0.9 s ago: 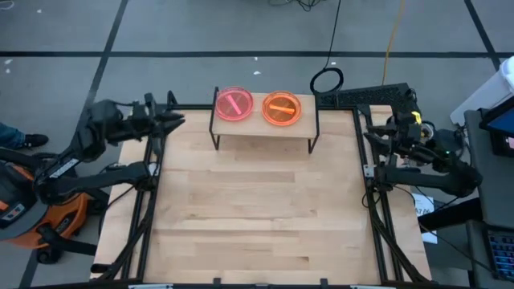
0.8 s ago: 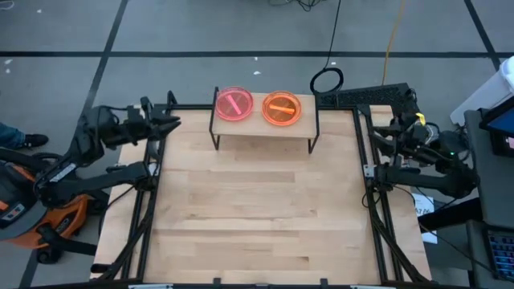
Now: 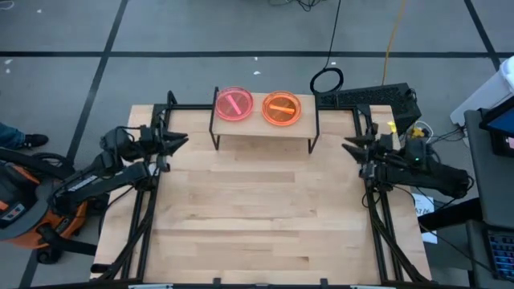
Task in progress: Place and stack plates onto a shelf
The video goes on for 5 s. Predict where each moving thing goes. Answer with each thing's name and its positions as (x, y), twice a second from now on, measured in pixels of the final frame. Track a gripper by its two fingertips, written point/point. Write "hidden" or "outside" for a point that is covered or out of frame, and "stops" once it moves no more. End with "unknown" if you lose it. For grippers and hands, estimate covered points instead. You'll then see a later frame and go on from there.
robot's left gripper: (188, 135)/(189, 138) (196, 143)/(197, 147) (201, 149)/(201, 152) (202, 151)/(202, 154) stops
robot's right gripper: (345, 144)/(346, 138) (327, 153)/(328, 147) (326, 154)/(327, 148) (324, 155)/(325, 150) (323, 155)/(324, 153) stops

